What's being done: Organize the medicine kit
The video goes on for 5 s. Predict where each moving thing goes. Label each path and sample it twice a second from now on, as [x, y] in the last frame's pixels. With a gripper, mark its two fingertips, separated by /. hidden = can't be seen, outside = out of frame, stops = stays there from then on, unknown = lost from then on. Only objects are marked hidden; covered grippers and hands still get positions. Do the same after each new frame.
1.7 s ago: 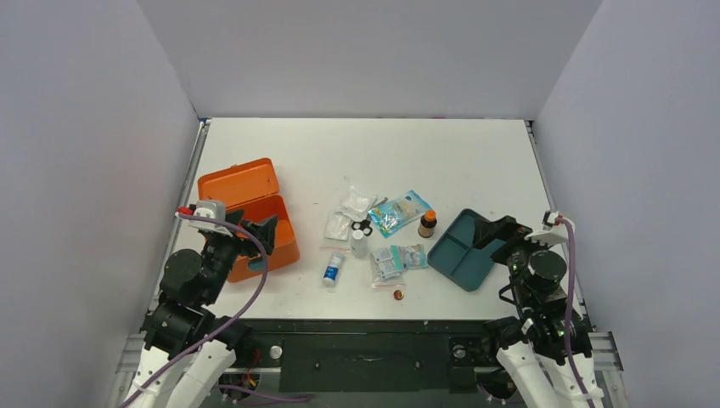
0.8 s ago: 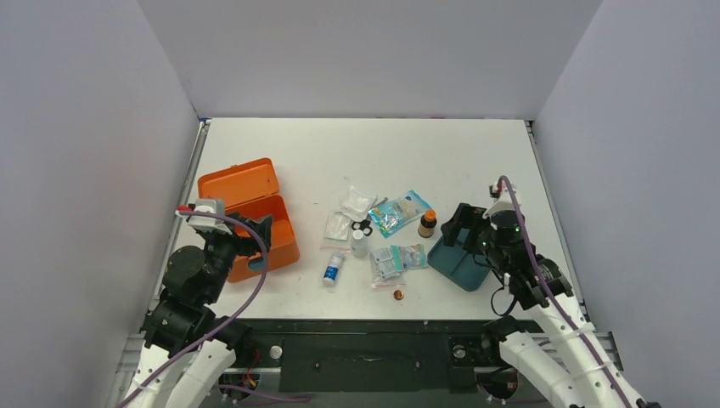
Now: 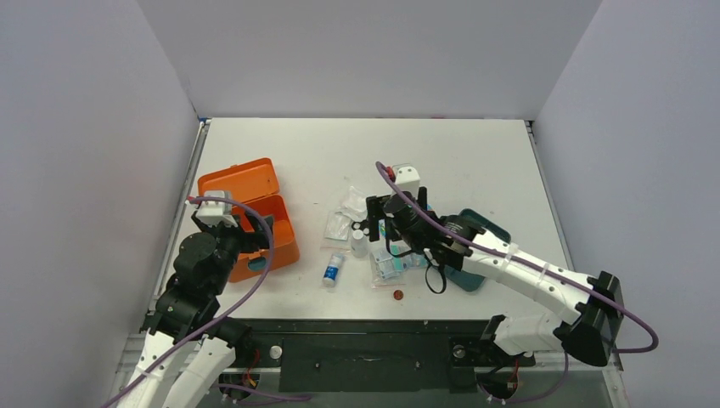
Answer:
white bottle with green label: [359, 243] hidden hidden hidden hidden hidden [368, 248] [358, 266] [341, 286] [334, 292] [333, 293]
robot's left gripper: [242, 215]/[271, 215] [241, 216]/[270, 215] [239, 217]/[269, 215] [239, 217]/[269, 215] [239, 217]/[269, 215] [241, 217]/[270, 215] [268, 216]/[293, 223] [304, 235]/[319, 252] [321, 259]/[326, 280] [329, 276]/[331, 294] [332, 286]/[332, 297]
robot's right gripper: [371, 221]/[400, 217] [350, 229]/[372, 224] [348, 235]/[365, 230] [349, 236]/[363, 233] [353, 235]/[360, 234] [355, 236]/[362, 235] [371, 236]/[378, 235] [368, 250]/[374, 248] [351, 270]/[355, 267] [346, 273]/[349, 269] [345, 272]/[348, 269]

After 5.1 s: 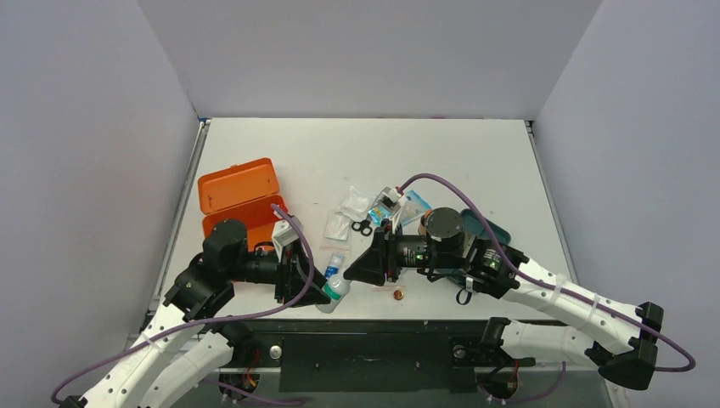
white bottle with green label: [333, 293] [331, 294] [331, 294] [332, 281] [310, 237] [270, 221] [267, 227] [276, 229] [280, 230] stops
robot's left gripper: [332, 287]/[332, 297] [333, 285]/[332, 300] [334, 288]/[333, 296] [335, 281]/[335, 288] [313, 237]/[320, 241] [259, 217]/[268, 215] [262, 232]/[271, 229] [270, 229]/[278, 225] [278, 232]/[286, 228] stops
robot's right gripper: [345, 272]/[347, 269] [340, 271]/[343, 268] [339, 270]/[342, 267] [344, 262]/[352, 255] [380, 234]/[396, 227] [386, 241]/[404, 235] [393, 251]/[411, 245] [394, 258]/[412, 251] stops

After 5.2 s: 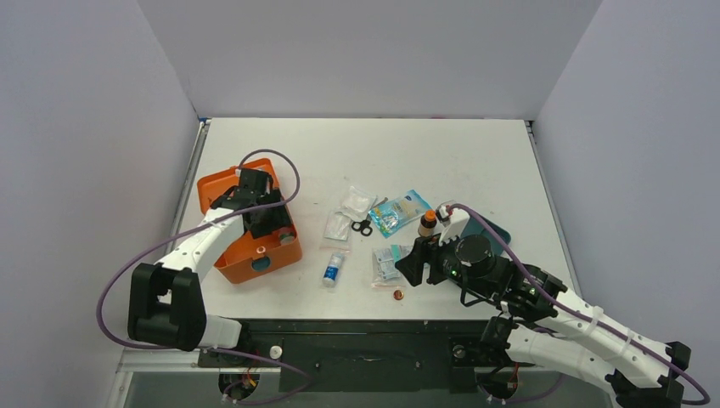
brown bottle with orange cap: [428, 224] [428, 224] hidden [428, 224] [428, 224] [428, 224] [425, 223] [414, 228] [373, 267] [344, 283] [336, 283]
robot's left gripper: [273, 231]/[289, 225] [268, 221]/[284, 217] [269, 221]/[287, 219] [295, 226]/[310, 231] [300, 229]/[314, 236] [300, 229]/[315, 236] [301, 230]/[317, 237] [307, 235]/[324, 244] [322, 246]/[333, 257] [335, 266]/[340, 283] [336, 276]/[336, 295]
robot's right gripper: [397, 262]/[415, 255] [404, 244]/[426, 240] [421, 221]/[445, 222] [426, 212]/[448, 213] [421, 215]/[440, 216] [425, 214]/[437, 215] [425, 214]/[432, 214] [417, 215]/[424, 215] [380, 255]/[385, 252] [351, 271]/[354, 267] [346, 267]/[348, 263]

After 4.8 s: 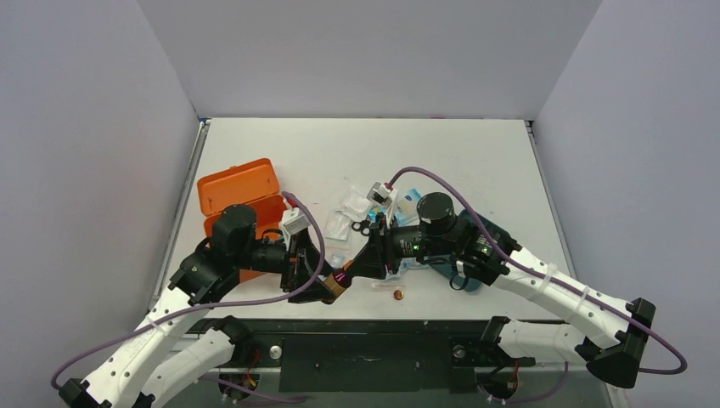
brown bottle with orange cap: [336, 284] [335, 282] [333, 284] [331, 266] [318, 232] hidden [249, 239] [252, 239] [256, 238] [263, 237] [268, 235]
robot's left gripper: [336, 274]/[336, 294] [337, 277]/[336, 295] [337, 281]/[337, 289] [337, 270]/[340, 277] [307, 229]/[316, 232] [252, 222]/[262, 221] [244, 240]/[254, 237] [247, 245]/[256, 242] [252, 241]/[262, 237] [251, 232]/[267, 226] [245, 216]/[264, 209]
robot's right gripper: [347, 269]/[350, 265] [343, 264]/[346, 260] [343, 263]/[345, 259] [357, 252]/[368, 242] [373, 241]/[388, 232] [374, 243]/[390, 234] [375, 253]/[391, 244] [377, 254]/[393, 245] [379, 256]/[395, 247] [381, 256]/[397, 247] [375, 255]/[392, 246]

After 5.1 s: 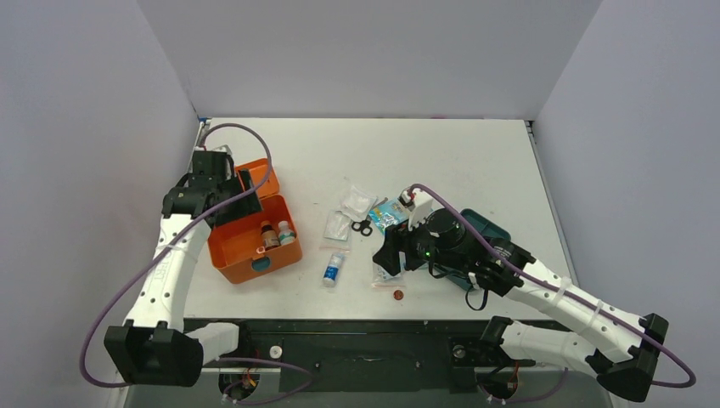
orange medicine box: [250, 221] [250, 221] [250, 221] [250, 221] [252, 220] [264, 212] [286, 201] [311, 193] [321, 192] stops
white bottle with green label: [286, 232] [286, 232] [286, 232] [286, 232] [287, 230] [291, 222] [303, 215] [328, 208] [345, 206] [352, 206] [356, 206]
brown bottle with orange cap: [269, 234] [269, 234] [269, 234] [269, 234] [270, 232] [275, 225] [287, 218] [311, 211] [329, 208] [335, 207] [339, 206]
blue cotton swab packet: [399, 213] [399, 213] [399, 213] [399, 213] [399, 213] [399, 213] [401, 212] [405, 210] [411, 210] stops
white gauze packet: [357, 203] [357, 203] [357, 203] [357, 203] [357, 203] [357, 203] [358, 201] [364, 196] [370, 193] stops
zip bag with white pads: [338, 229] [338, 229] [338, 229] [338, 229] [338, 229] [338, 229] [345, 227] [365, 223] [376, 220] stops
small black-handled scissors: [364, 222] [364, 222] [364, 222] [364, 222] [364, 222] [364, 222] [368, 222] [380, 224] [385, 225] stops
robot's left gripper: [239, 216]/[259, 209] [203, 225]/[226, 216] [197, 243]/[219, 233] [202, 249]/[222, 240] [213, 250]/[221, 246] [224, 245]/[224, 245] [250, 227]/[250, 227] [276, 215]/[276, 215] [291, 215]/[291, 215] [285, 217]/[294, 215] [276, 207]/[291, 205]
robot's right gripper: [374, 256]/[391, 247] [370, 259]/[386, 249] [369, 261]/[385, 251] [371, 268]/[386, 257] [371, 269]/[386, 257] [374, 268]/[389, 257] [380, 269]/[395, 259] [387, 269]/[403, 260] [399, 269]/[417, 262] [406, 264]/[428, 259] [400, 265]/[422, 261]

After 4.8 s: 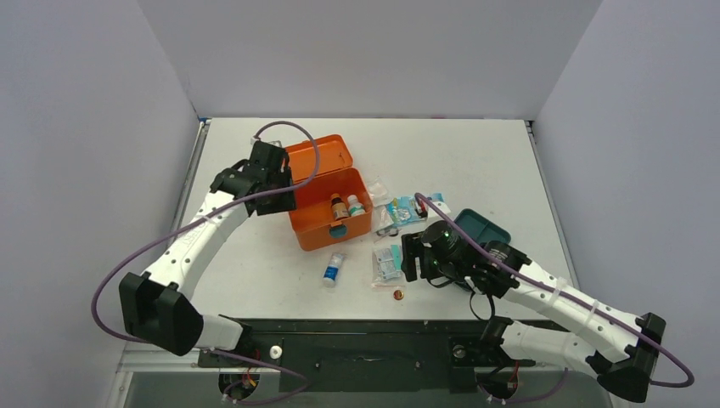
small teal-edged packet: [409, 257] [409, 257] [409, 257] [410, 256] [412, 255] [411, 249] [411, 243] [418, 237] [435, 239] [451, 249] [450, 256]
robot's left gripper: [279, 209]/[292, 207] [281, 221]/[296, 221] [285, 232]/[300, 234] [284, 237]/[299, 239] stops
robot's right gripper: [402, 265]/[425, 261] [401, 257]/[421, 257] [401, 256]/[414, 256] [402, 254]/[411, 254] [406, 253]/[409, 254] [405, 249]/[407, 249] [408, 249]/[409, 249] [412, 234]/[413, 234] [435, 233]/[436, 233] [451, 241]/[452, 242] [451, 248]/[451, 249]

